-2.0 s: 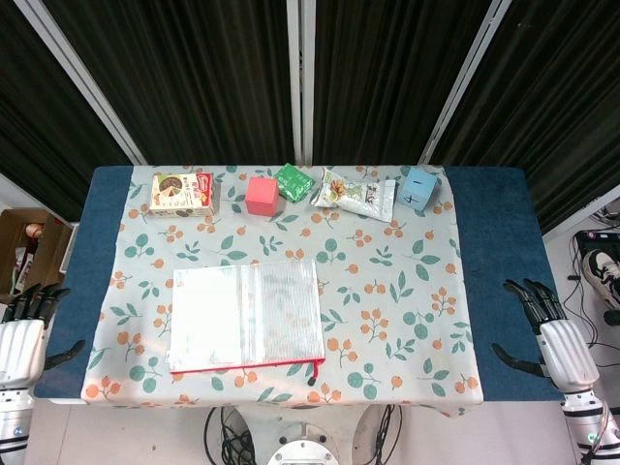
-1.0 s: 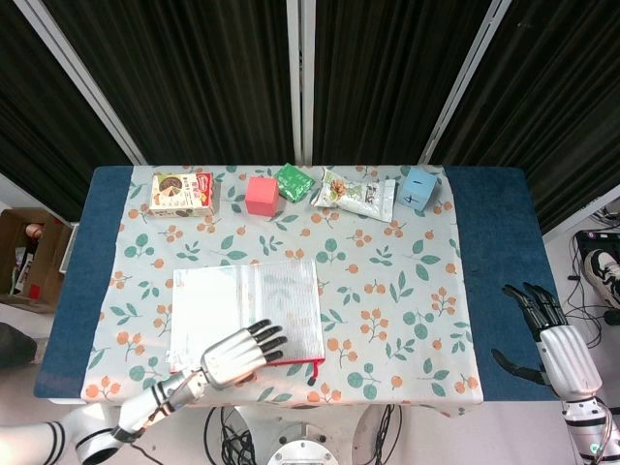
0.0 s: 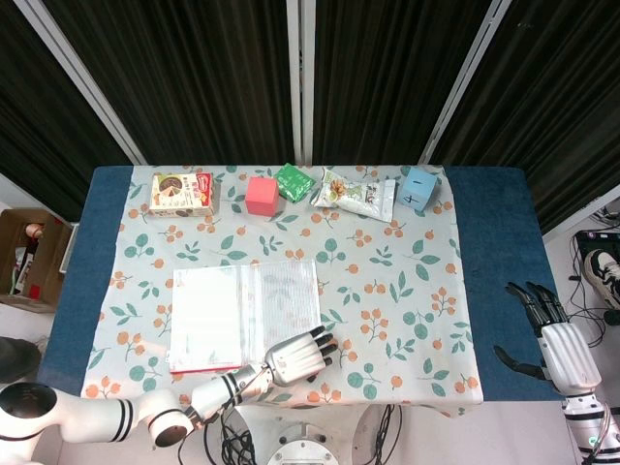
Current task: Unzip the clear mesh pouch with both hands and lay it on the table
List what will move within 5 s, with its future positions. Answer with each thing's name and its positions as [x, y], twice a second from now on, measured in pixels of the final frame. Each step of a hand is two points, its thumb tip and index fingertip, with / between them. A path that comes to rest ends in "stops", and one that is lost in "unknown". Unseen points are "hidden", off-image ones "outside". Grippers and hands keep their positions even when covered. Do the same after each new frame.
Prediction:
clear mesh pouch with red zipper: [246, 316] [246, 316] [244, 316] [241, 315] [241, 315] [241, 315] [241, 315] [237, 312] [234, 309] [231, 307] [230, 306]
left robot hand: [317, 369]/[331, 361] [320, 367]/[341, 364] [317, 364]/[338, 359] [315, 362]/[334, 359] [314, 362]/[332, 359] [313, 362]/[330, 359] [311, 361]/[326, 357] [296, 352]/[307, 341] [285, 347]/[293, 335] [275, 343]/[282, 330] [268, 340]/[275, 326]
right robot hand: [495, 346]/[506, 286] [498, 347]/[509, 287] [500, 348]/[511, 288] [500, 349]/[511, 289] [499, 350]/[511, 289] [498, 348]/[510, 288] [496, 345]/[507, 285] [467, 338]/[469, 276] [399, 331]/[374, 277] [329, 333]/[300, 302] [301, 334]/[279, 313]

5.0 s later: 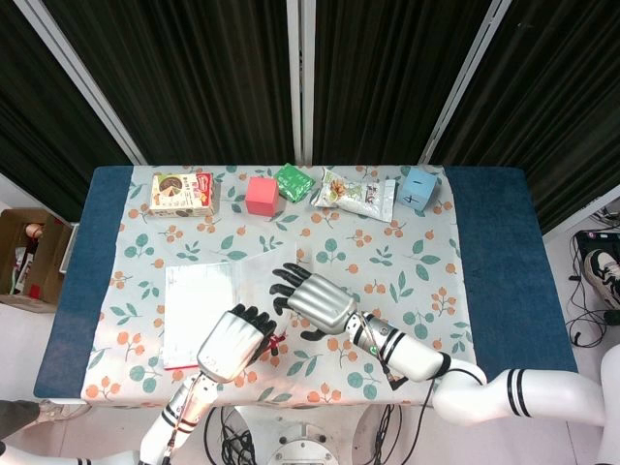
clear mesh pouch with red zipper: [230, 306] [230, 306] [230, 305] [228, 303] [232, 296] [248, 285] [260, 269] [274, 260] [292, 256] [305, 256] [310, 256]
left robot hand: [268, 340]/[275, 326] [268, 339]/[274, 326] [266, 338]/[272, 325] [260, 330]/[263, 318] [251, 312]/[253, 301] [252, 308]/[254, 297] [247, 307]/[249, 297] [243, 305]/[244, 296] [235, 305]/[236, 296] [229, 303]/[229, 294] [223, 303]/[223, 294]
right robot hand: [301, 334]/[279, 313] [294, 335]/[281, 323] [287, 330]/[283, 326] [280, 322]/[277, 318] [276, 300]/[274, 295] [274, 289]/[272, 284] [274, 274]/[272, 269] [275, 266]/[274, 261] [282, 258]/[280, 253] [291, 254]/[289, 249] [296, 248]/[294, 243]

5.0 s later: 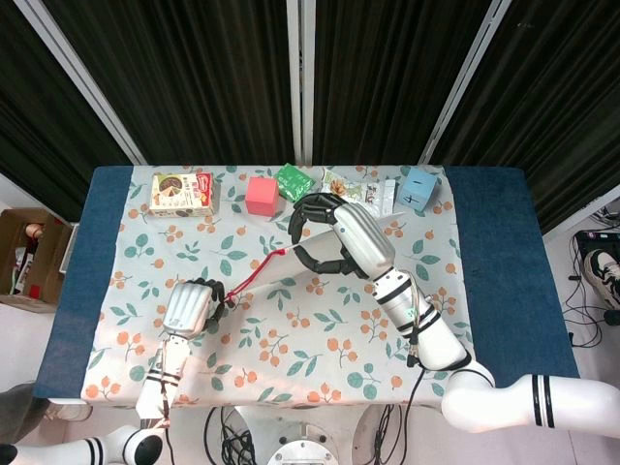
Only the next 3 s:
clear mesh pouch with red zipper: [310, 256] [309, 257] [307, 277] [308, 308] [337, 302] [350, 301] [349, 305]
left robot hand: [223, 303]/[223, 294] [217, 303]/[218, 294] [197, 302]/[196, 258] [170, 289]/[160, 238] [167, 293]/[154, 242] [148, 294]/[134, 243] [109, 308]/[92, 254]
right robot hand: [296, 248]/[294, 243] [296, 246]/[294, 241] [287, 276]/[285, 271] [321, 332]/[318, 327] [376, 334]/[370, 328] [402, 340]/[370, 292] [440, 353]/[418, 289]

